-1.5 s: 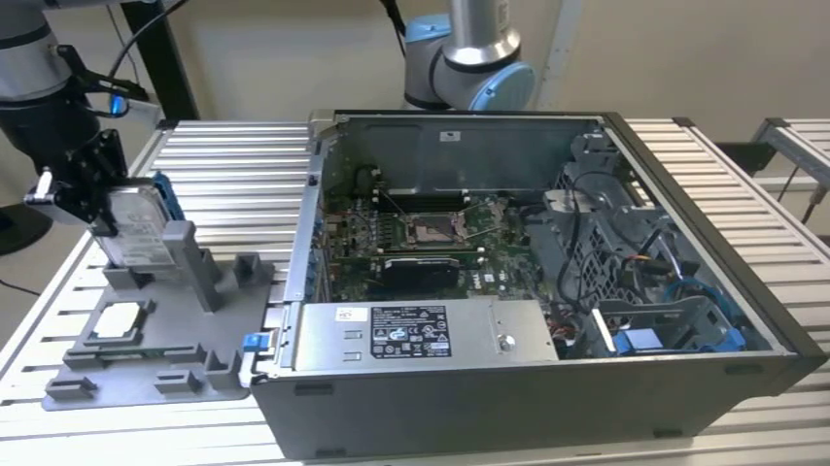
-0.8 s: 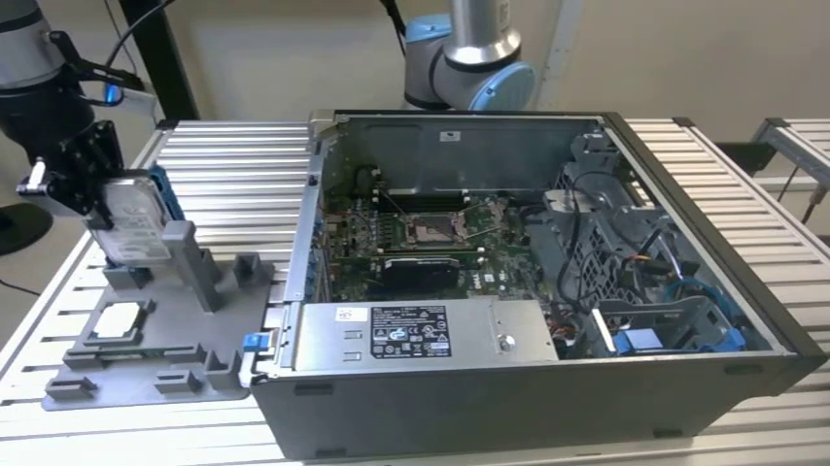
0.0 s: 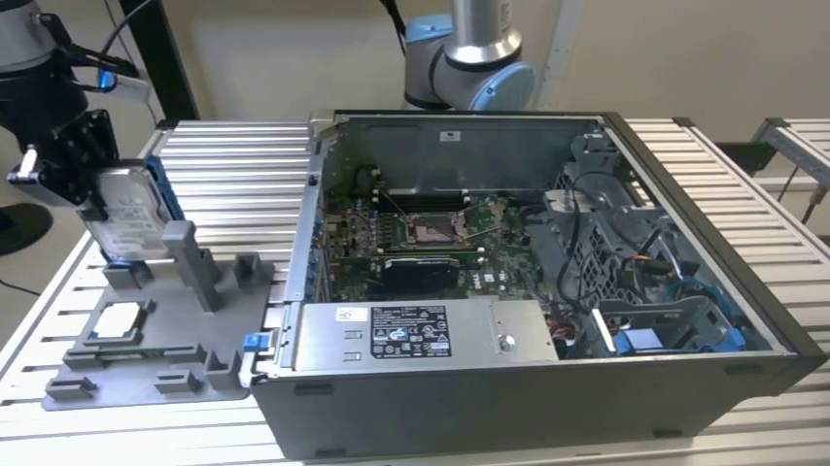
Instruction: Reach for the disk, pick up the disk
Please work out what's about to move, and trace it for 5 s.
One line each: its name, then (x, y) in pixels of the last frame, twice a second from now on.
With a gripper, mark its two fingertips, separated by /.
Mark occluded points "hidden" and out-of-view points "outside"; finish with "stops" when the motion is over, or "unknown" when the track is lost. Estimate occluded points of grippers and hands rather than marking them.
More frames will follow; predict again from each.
hard disk in blue caddy: (135, 214) (133, 209) (131, 204) (128, 199) (126, 195) (123, 190) (121, 186) (119, 180) (117, 175) (114, 170) (111, 164)
black robot gripper: (95, 217)/(102, 207) (92, 214)/(100, 203) (89, 210)/(97, 199) (87, 206)/(95, 195) (84, 201)/(92, 190) (81, 196)/(89, 186) (78, 191)/(86, 181) (75, 186)/(82, 176) (71, 181)/(79, 171) (67, 176)/(75, 166) (63, 170)/(72, 160)

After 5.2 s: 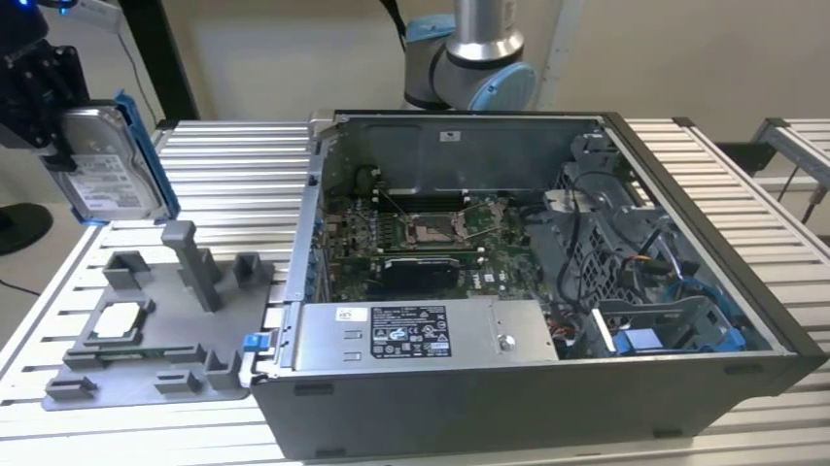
hard disk in blue caddy: (110, 162) (107, 157) (104, 152) (102, 147) (99, 142) (97, 136) (95, 129) (91, 124) (89, 119) (86, 113) (82, 106)
black robot gripper: (61, 168)/(70, 158) (58, 163)/(67, 152) (54, 157)/(64, 147) (51, 152)/(60, 142) (48, 147)/(57, 137) (44, 141)/(53, 131) (40, 135)/(49, 126) (36, 129)/(45, 120) (32, 124)/(42, 115) (28, 118)/(39, 109) (24, 112)/(35, 103)

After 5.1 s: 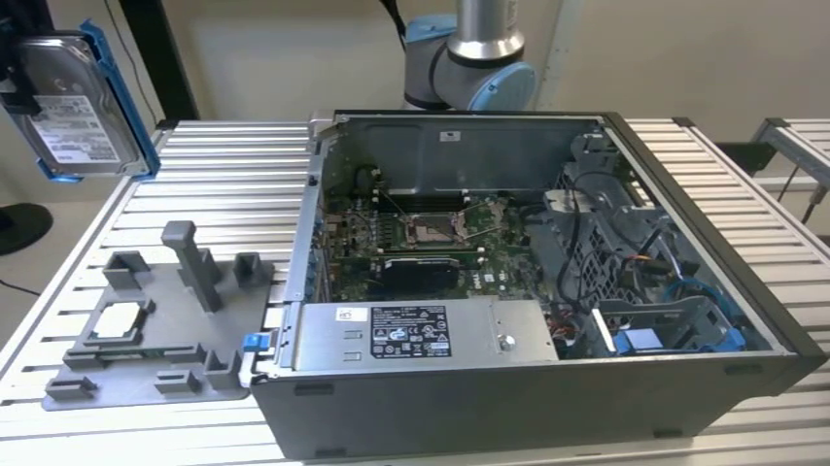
hard disk in blue caddy: (82, 105) (80, 99) (77, 94) (75, 89) (72, 83) (69, 77) (66, 71) (63, 65) (60, 60) (56, 52) (53, 47)
black robot gripper: (23, 111)/(34, 102) (20, 106)/(30, 97) (17, 101)/(27, 91) (14, 95)/(24, 86) (10, 91)/(20, 82) (7, 85)/(18, 76) (4, 80)/(15, 71) (1, 74)/(12, 65) (0, 67)/(8, 58) (0, 59)/(4, 51) (0, 53)/(1, 45)

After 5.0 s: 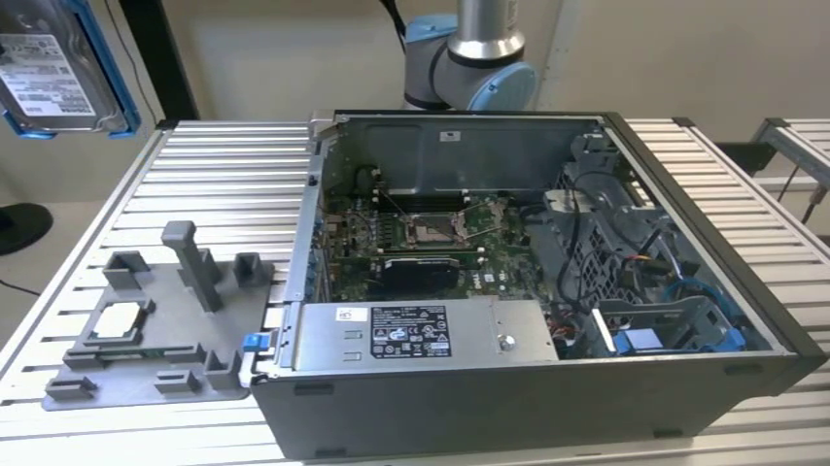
hard disk in blue caddy: (53, 47) (50, 41) (47, 35) (43, 28) (39, 21) (36, 16) (44, 16) (55, 16) (70, 16) (86, 16) (103, 16)
black robot gripper: (0, 53)/(1, 45) outside outside outside outside outside outside outside (3, 18)/(12, 11) (16, 17)/(29, 10) (36, 17)/(48, 10)

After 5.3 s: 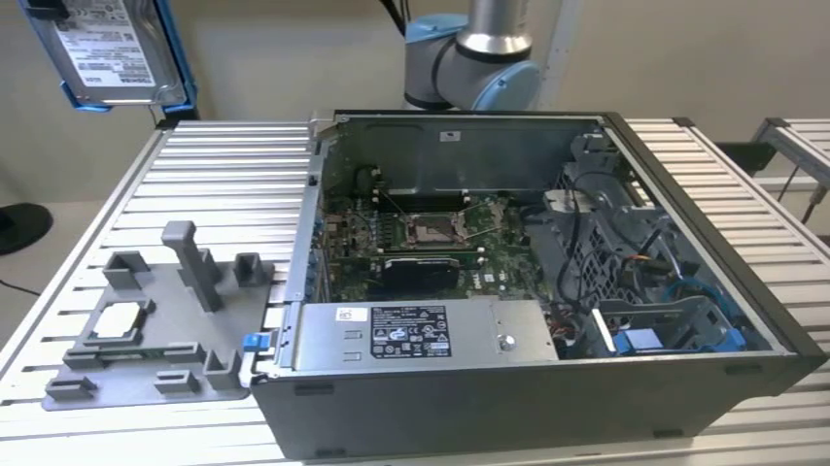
hard disk in blue caddy: (114, 16) (133, 16) (152, 16) (171, 16) (189, 16) (206, 16) (223, 16) (239, 16) (254, 16) (270, 16) (287, 16)
black robot gripper: (48, 17)/(60, 10) (69, 17)/(81, 10) (91, 17)/(102, 10) (112, 17)/(121, 10) (131, 17)/(140, 10) (150, 18)/(160, 11) (169, 18)/(178, 12) (186, 18)/(194, 12) (204, 18)/(210, 12) (222, 19)/(228, 13) (241, 19)/(247, 13)

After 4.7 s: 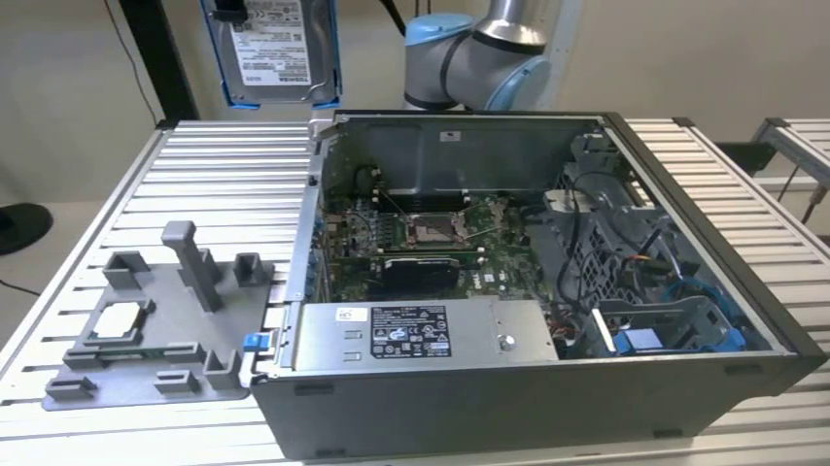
hard disk in blue caddy: (278, 16) (294, 16) (311, 16) (329, 16) (347, 17) (362, 17) (378, 17) (395, 17) (412, 18) (429, 18) (445, 18)
black robot gripper: (230, 19)/(236, 13) (248, 19)/(254, 13) (267, 19)/(272, 13) (288, 19)/(292, 13) (308, 20)/(312, 13) (324, 20)/(327, 14) (342, 21)/(344, 14) (360, 21)/(362, 14) (379, 21)/(379, 14) (397, 21)/(397, 14) (415, 21)/(415, 14)

